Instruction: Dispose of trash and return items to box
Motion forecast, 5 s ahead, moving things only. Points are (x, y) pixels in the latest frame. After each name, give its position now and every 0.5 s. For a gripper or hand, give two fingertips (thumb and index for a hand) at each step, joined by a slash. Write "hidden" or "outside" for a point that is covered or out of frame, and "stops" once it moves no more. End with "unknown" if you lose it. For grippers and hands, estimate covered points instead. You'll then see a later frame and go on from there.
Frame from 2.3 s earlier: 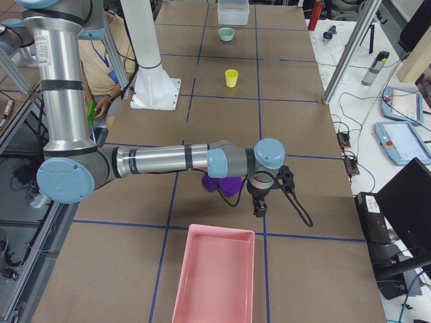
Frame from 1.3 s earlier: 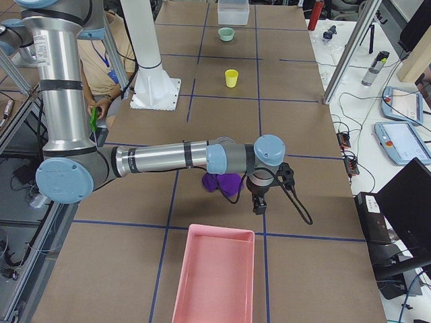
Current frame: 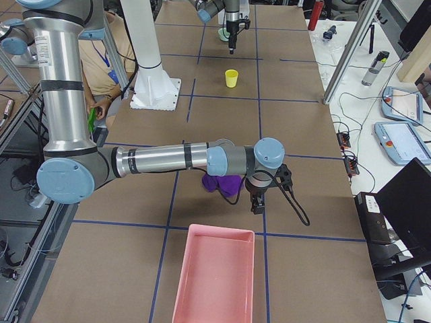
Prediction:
yellow cup: (232, 78) (232, 78) (232, 78) (232, 77) (235, 68) (240, 51) (247, 23) (250, 1) (241, 3) (237, 6) (236, 10)
robot's left gripper: (234, 51)/(231, 56) (233, 60)/(232, 66) (231, 67)/(231, 74) (229, 73)/(228, 79) (228, 76)/(228, 76) (246, 44)/(246, 44) (250, 17)/(250, 18) outside (239, 2)/(239, 2) (236, 8)/(236, 8) (235, 11)/(234, 11)
robot's right gripper: (248, 188)/(254, 210) (247, 189)/(252, 211) (247, 189)/(252, 210) (247, 189)/(252, 211) (247, 189)/(252, 211) (247, 189)/(253, 210) (248, 188)/(253, 210) (248, 184)/(254, 205) (248, 181)/(255, 202) (246, 182)/(253, 202) (244, 178)/(252, 198)

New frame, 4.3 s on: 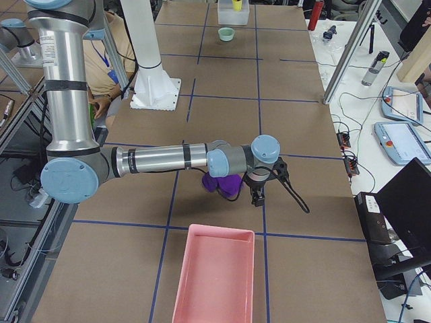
yellow cup: (237, 3) (236, 8) (236, 12) stops
purple cloth: (222, 181) (222, 181) (222, 181) (222, 181) (222, 181) (222, 181) (228, 178) (237, 174) (238, 199) (227, 240) (212, 285)
robot's left gripper: (237, 5)/(237, 5) (235, 10)/(235, 10) (235, 12)/(234, 13) (240, 9)/(238, 11) (248, 2)/(246, 4) outside (255, 3)/(255, 5) (253, 14)/(254, 16) (251, 18)/(252, 20) (249, 18)/(249, 21) (245, 21)/(245, 25)
robot's right gripper: (247, 182)/(254, 203) (245, 180)/(253, 200) (243, 172)/(249, 192) (233, 161)/(234, 180) (226, 158)/(223, 175) (223, 164)/(218, 180) (224, 167)/(222, 174) (236, 163)/(236, 164) (239, 180)/(239, 181) (228, 235)/(228, 236) (209, 277)/(209, 278)

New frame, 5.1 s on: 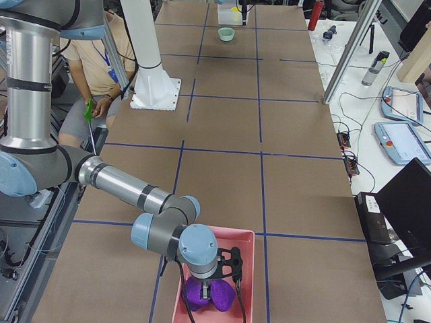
pale green bowl: (226, 34) (226, 34) (226, 34) (227, 34) (228, 35) (236, 19) hidden hidden hidden (234, 7) (234, 7)
green-handled reacher stick: (90, 127) (90, 120) (90, 114) (93, 110) (98, 108) (98, 109) (97, 108) (97, 106) (97, 109) (96, 112) (96, 113)
hand on the left: (94, 102)/(89, 108) (89, 97)/(86, 104) (85, 93)/(83, 101) (84, 90)/(84, 99) (89, 90)/(90, 98) (85, 88)/(84, 95) (89, 86)/(88, 92) (93, 83)/(92, 90) (94, 85)/(93, 92) (95, 88)/(94, 96) (95, 90)/(93, 97)
hand on the right: (96, 108)/(94, 116) (97, 109)/(96, 117) (99, 110)/(98, 118) (97, 109)/(98, 117) (91, 106)/(96, 114) (92, 106)/(96, 114) (92, 106)/(96, 113) (92, 106)/(96, 113) (91, 106)/(95, 114) (90, 107)/(93, 115) (91, 101)/(92, 108)
robot's left gripper: (243, 23)/(243, 28) (234, 25)/(233, 31) (227, 35)/(226, 41) (226, 41)/(225, 45) (226, 41)/(226, 41) (234, 23)/(234, 24) (244, 0)/(244, 0) (237, 1)/(237, 1) (231, 4)/(231, 4) (233, 3)/(232, 5) outside
robot's right gripper: (208, 281)/(208, 282) (218, 261)/(219, 282) (247, 222)/(251, 247) (253, 212)/(257, 237) (253, 210)/(257, 235) (260, 175)/(261, 198) (255, 146)/(253, 166) (254, 142)/(251, 162) (253, 144)/(251, 165) (251, 146)/(249, 167) (248, 152)/(245, 172)

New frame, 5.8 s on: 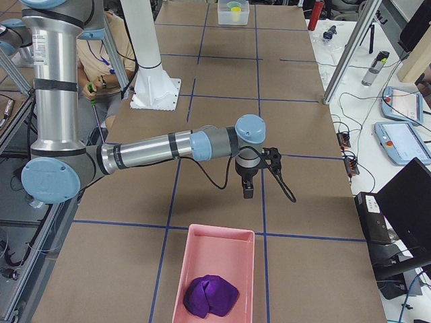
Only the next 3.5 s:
hand on the left: (94, 90)/(92, 98) (92, 89)/(90, 97) (91, 89)/(89, 97) (90, 90)/(89, 98) (88, 92)/(89, 99) (96, 87)/(95, 93) (103, 82)/(102, 88) (108, 78)/(107, 83)
hand on the right: (94, 83)/(90, 88) (92, 83)/(89, 88) (92, 83)/(89, 89) (94, 86)/(92, 91) (96, 88)/(95, 93) (98, 83)/(96, 87) (101, 78)/(98, 81) (103, 73)/(99, 77)
robot's right gripper: (244, 175)/(247, 197) (245, 181)/(248, 203) (245, 181)/(248, 203) (246, 181)/(250, 202) (250, 177)/(254, 198) stops

